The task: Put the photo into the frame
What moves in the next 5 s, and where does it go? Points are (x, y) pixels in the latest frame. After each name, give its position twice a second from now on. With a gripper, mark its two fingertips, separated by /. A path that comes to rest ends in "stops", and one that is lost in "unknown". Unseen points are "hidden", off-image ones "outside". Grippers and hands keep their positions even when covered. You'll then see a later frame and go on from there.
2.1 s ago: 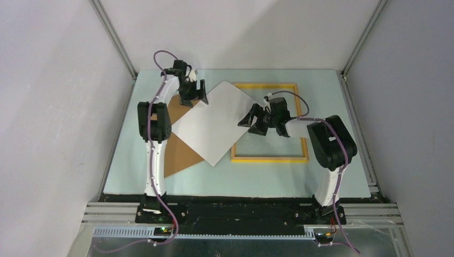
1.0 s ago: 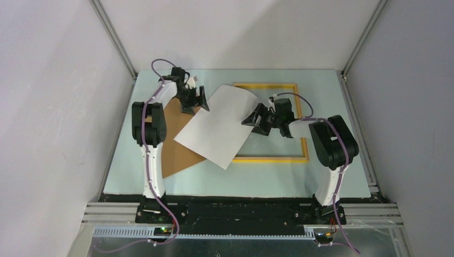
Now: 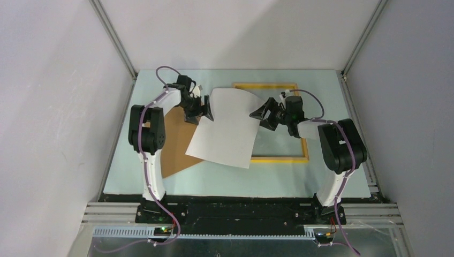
white photo sheet: (227, 126) (231, 126) (236, 125) (248, 123) (263, 122) (268, 121) stops
robot's left gripper: (199, 124)/(213, 120) (205, 127)/(219, 124) (209, 128)/(224, 125) (209, 122)/(224, 119) (209, 118)/(224, 117) (209, 118)/(224, 116) (209, 118)/(224, 116) (209, 118)/(224, 116) (209, 117)/(224, 116) (209, 117)/(224, 116) (204, 112)/(220, 112)
robot's right gripper: (250, 115)/(258, 123) (253, 113)/(259, 120) (259, 115)/(259, 116) (275, 107)/(275, 107) (293, 107)/(293, 107) (288, 111)/(288, 111) (288, 112)/(288, 112) (288, 111)/(288, 111) (288, 111)/(289, 112) (286, 108)/(295, 113) (288, 100)/(302, 104)

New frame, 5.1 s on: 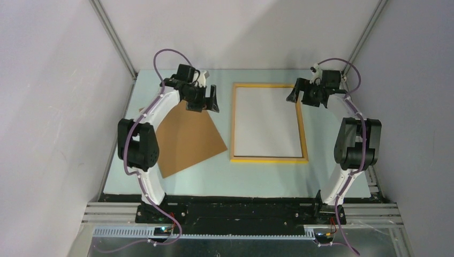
brown backing board: (182, 131) (182, 131) (182, 131) (182, 131) (182, 131) (182, 131) (182, 131) (182, 130) (182, 124) (184, 117) (188, 111)
robot's left gripper: (202, 111)/(218, 111) (177, 114)/(194, 113) (155, 129)/(173, 124) (146, 136)/(163, 129) (144, 142)/(160, 133) (147, 147)/(163, 138) (149, 149)/(163, 140) (153, 145)/(166, 135) (151, 133)/(164, 124) (154, 108)/(165, 102) (174, 105)/(185, 101)
robot's right gripper: (287, 99)/(302, 102) (260, 104)/(277, 99) (225, 105)/(240, 95) (211, 116)/(224, 107) (208, 121)/(222, 115) (207, 125)/(220, 121) (204, 126)/(217, 123) (203, 125)/(214, 125) (204, 124)/(215, 125) (205, 124)/(214, 126) (206, 128)/(214, 131)

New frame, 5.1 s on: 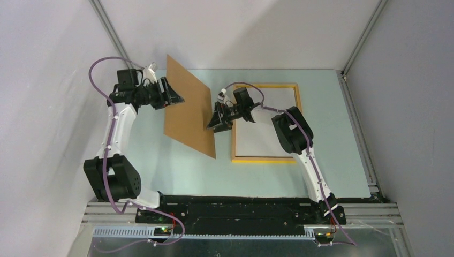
brown backing board: (189, 109) (192, 108) (193, 106) (197, 109) (203, 113) (208, 118) (213, 121) (221, 120) (231, 119) (247, 116) (259, 107)
robot's left gripper: (175, 103)/(184, 100) (179, 97)/(179, 97) (184, 94)/(184, 94) (194, 97)/(199, 97) (207, 103)/(219, 105) (211, 104)/(223, 107) (214, 106)/(226, 109) (208, 104)/(220, 106) (195, 98)/(207, 100) (199, 106)/(210, 107) (218, 117)/(228, 121)
robot's right gripper: (207, 128)/(215, 131) (210, 127)/(217, 131) (219, 100)/(225, 106) (217, 90)/(223, 99) (218, 87)/(224, 97) (220, 86)/(225, 95) (225, 100)/(230, 103) (236, 107)/(236, 107) (253, 101)/(253, 101) (272, 103)/(272, 103) (283, 96)/(283, 96)

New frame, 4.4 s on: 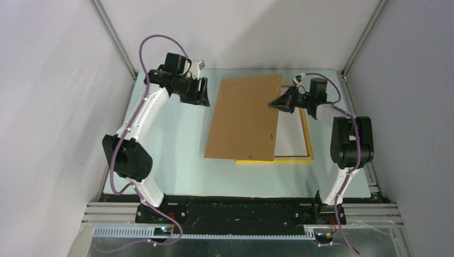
brown backing board: (245, 117) (259, 107) (262, 107) (263, 107) (264, 107) (269, 107) (275, 111) (280, 117) (279, 118) (275, 118) (272, 118)
robot's left gripper: (198, 103)/(209, 105) (216, 116)/(226, 120) (222, 117)/(231, 122) (223, 120)/(232, 125) (223, 124)/(232, 129) (224, 123)/(233, 128) (218, 115)/(227, 120) stops
robot's right gripper: (269, 105)/(269, 105) (283, 96)/(283, 96) (287, 96)/(287, 96) (288, 96)/(288, 96) (289, 97)/(289, 97) (295, 97)/(295, 97) (303, 106)/(303, 106) (305, 104)/(305, 104) (303, 105)/(303, 105) (298, 103)/(298, 103) (295, 103)/(295, 103)

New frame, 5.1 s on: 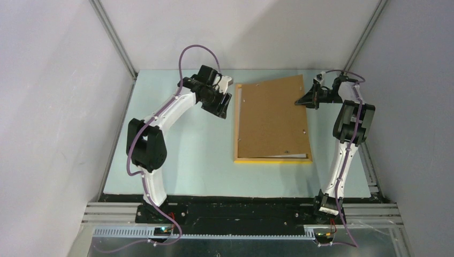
robot's right gripper: (295, 104)/(295, 104) (293, 103)/(293, 103) (291, 104)/(291, 104) (289, 104)/(289, 104) (288, 106)/(288, 107) (286, 108)/(288, 113) (282, 107)/(289, 114) (280, 109)/(291, 114) (281, 111)/(294, 114) (283, 110)/(298, 112) (288, 109)/(303, 111)

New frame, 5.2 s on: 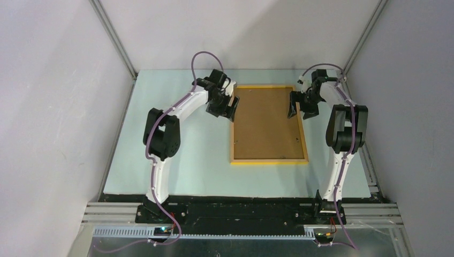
brown backing board: (267, 123) (266, 123) (260, 126) (251, 133) (247, 133) (247, 133) (247, 133) (247, 133) (251, 133) stops
yellow wooden picture frame: (267, 124) (266, 124) (260, 126) (251, 133) (247, 135) (247, 135) (247, 135) (247, 135) (251, 133) stops
robot's left gripper: (219, 116)/(233, 121) (219, 120)/(234, 123) (216, 119)/(231, 122) (209, 120)/(223, 122) (208, 116)/(220, 117) (208, 115)/(216, 115) (209, 115)/(213, 115) (205, 115)/(217, 115) (199, 123)/(216, 126) (206, 135)/(221, 143) (211, 144)/(224, 154)
robot's right gripper: (289, 117)/(303, 119) (294, 122)/(300, 122) (292, 125)/(294, 125) (282, 130)/(284, 130) (278, 131)/(280, 131) (278, 131)/(280, 131) (278, 131)/(280, 131) (278, 131)/(280, 131) (284, 130)/(286, 130) stops

